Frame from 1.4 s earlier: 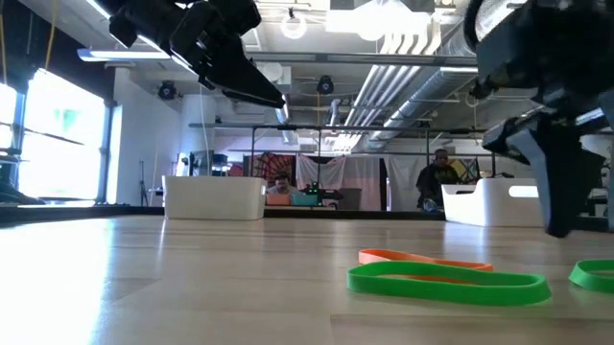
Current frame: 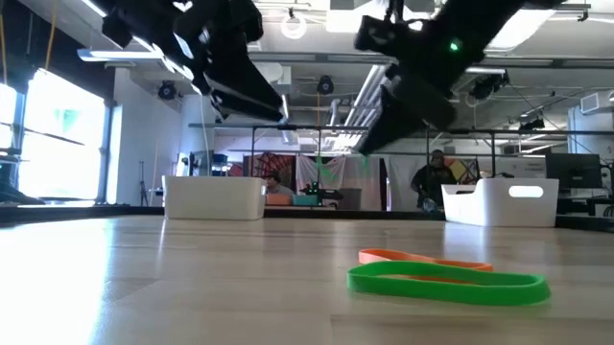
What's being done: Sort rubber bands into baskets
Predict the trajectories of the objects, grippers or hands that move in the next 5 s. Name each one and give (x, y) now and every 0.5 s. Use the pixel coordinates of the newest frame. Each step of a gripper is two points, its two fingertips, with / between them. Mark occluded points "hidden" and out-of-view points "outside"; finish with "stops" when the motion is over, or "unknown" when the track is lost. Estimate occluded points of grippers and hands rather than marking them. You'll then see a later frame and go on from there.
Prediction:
green rubber band: (342, 165) (311, 155) (279, 144) (248, 134) (213, 150) hidden hidden hidden hidden hidden hidden
orange rubber band: (425, 265) (425, 265) (425, 265) (425, 265) (425, 265) (425, 265) (425, 265) (425, 265) (425, 265) (427, 261) (409, 238)
robot's left gripper: (283, 116)/(282, 105) (316, 142)/(321, 127) (315, 137)/(316, 136) (262, 135)/(262, 135) (228, 154)/(228, 154) (220, 182)/(220, 182) (224, 169)/(231, 169) (250, 155)/(255, 155) (290, 118)/(294, 114) stops
robot's right gripper: (366, 153)/(366, 153) (337, 124)/(337, 124) (334, 123)/(335, 122) (333, 123)/(342, 115) (335, 126)/(343, 118) (333, 129)/(342, 121) (333, 133)/(343, 128) (381, 186)/(372, 190) (378, 199)/(363, 215) (383, 260)/(373, 263) (395, 238)/(395, 238)

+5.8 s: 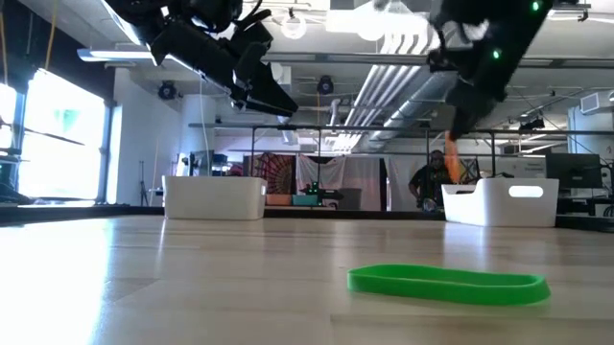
orange rubber band: (452, 158) (483, 164) (492, 175) hidden hidden hidden hidden hidden hidden hidden hidden
robot's right gripper: (450, 139)/(450, 139) (495, 146)/(495, 146) (501, 160)/(501, 160) (495, 183)/(500, 179) (478, 153)/(484, 152) (604, 137)/(588, 151) outside outside outside outside outside

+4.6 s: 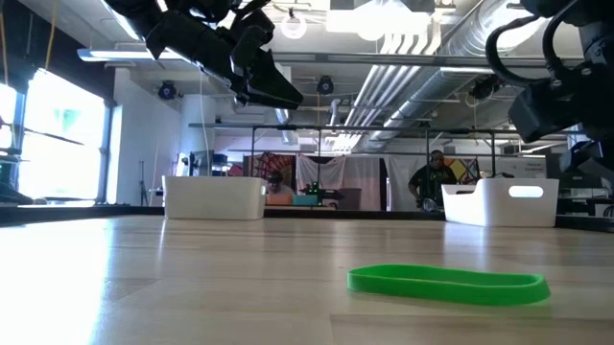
green rubber band: hidden hidden hidden hidden hidden hidden hidden (400, 186) (400, 203) (401, 221) (356, 178)
orange rubber band: hidden hidden hidden hidden hidden hidden hidden (376, 190) (366, 208) (357, 226) (353, 233)
robot's right gripper: outside outside outside outside outside outside (596, 178)/(596, 178) (395, 172)/(395, 171) (402, 194)/(402, 190) (409, 242)/(407, 236) (375, 178)/(375, 178)

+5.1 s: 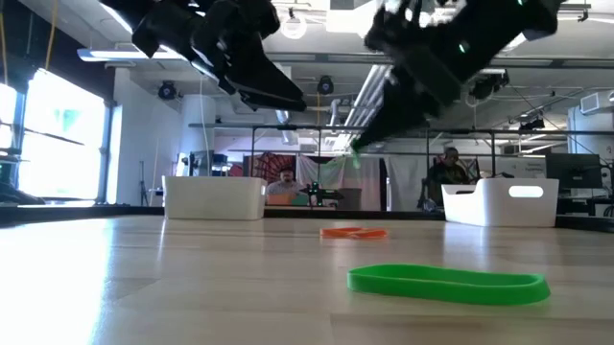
green rubber band: (342, 161) (313, 133) (317, 136) (298, 142) (264, 143) (242, 160) hidden hidden hidden hidden hidden
orange rubber band: (353, 233) (353, 233) (353, 233) (353, 233) (353, 233) (353, 233) (353, 233) (353, 233) (353, 232) (355, 226) (370, 205)
robot's left gripper: (305, 107)/(302, 98) (328, 132)/(330, 123) (327, 131)/(328, 131) (309, 142)/(309, 142) (246, 152)/(246, 152) (224, 170)/(224, 170) (220, 178)/(225, 179) (247, 167)/(254, 169) (287, 145)/(291, 140) (287, 138)/(291, 130) (287, 138)/(291, 129)
robot's right gripper: (359, 153)/(359, 153) (329, 108)/(329, 108) (329, 107)/(329, 108) (330, 107)/(338, 108) (333, 114)/(341, 113) (331, 117)/(340, 117) (331, 116)/(340, 117) (328, 112)/(338, 114) (355, 182)/(361, 182) (370, 237)/(374, 233) (379, 205)/(379, 205)

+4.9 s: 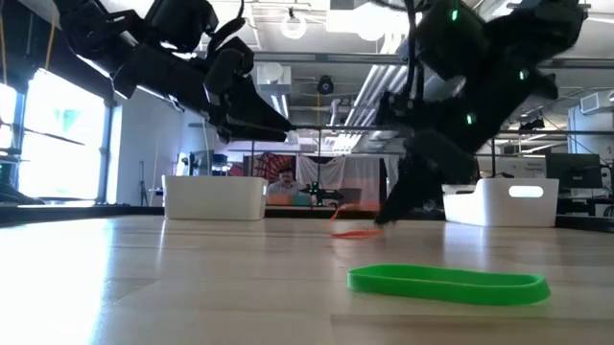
orange rubber band: (356, 221) (425, 137) (463, 142) (488, 177) hidden hidden hidden hidden hidden hidden hidden
robot's left gripper: (287, 137)/(291, 129) (287, 139)/(291, 130) (287, 139)/(291, 130) (289, 133)/(289, 124) (297, 115)/(294, 106) (291, 126)/(288, 119) (291, 126)/(288, 119) (291, 126)/(288, 119) (299, 112)/(298, 103) (303, 96)/(301, 87) (303, 92)/(296, 81)
robot's right gripper: (376, 226)/(377, 226) (433, 138)/(433, 138) (481, 132)/(481, 132) (511, 171)/(511, 171) (484, 146)/(499, 138) (475, 132)/(474, 136) outside/(607, 180) outside (542, 200)/(541, 200) (351, 105)/(351, 105) (335, 96)/(335, 96)

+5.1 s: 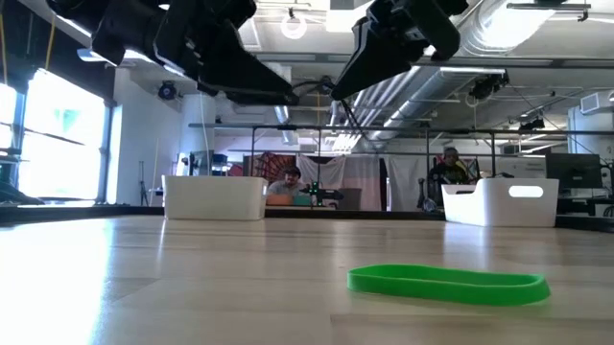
thin black band: (339, 108) (335, 112) (334, 107) (307, 106) (280, 106) hidden hidden hidden hidden hidden hidden
robot's left gripper: (301, 98)/(294, 87) (302, 96)/(302, 89) (302, 97)/(302, 90) (305, 81)/(304, 79) (296, 80)/(296, 80) (207, 27)/(207, 27) outside outside outside outside outside
robot's right gripper: (335, 97)/(335, 97) (334, 95)/(334, 95) (332, 92)/(332, 92) (331, 91)/(331, 91) (323, 83)/(325, 83) (327, 90)/(330, 88) (328, 92)/(332, 90) (328, 92)/(331, 90) (327, 95)/(331, 92) (330, 97)/(333, 94) (359, 115)/(353, 119)

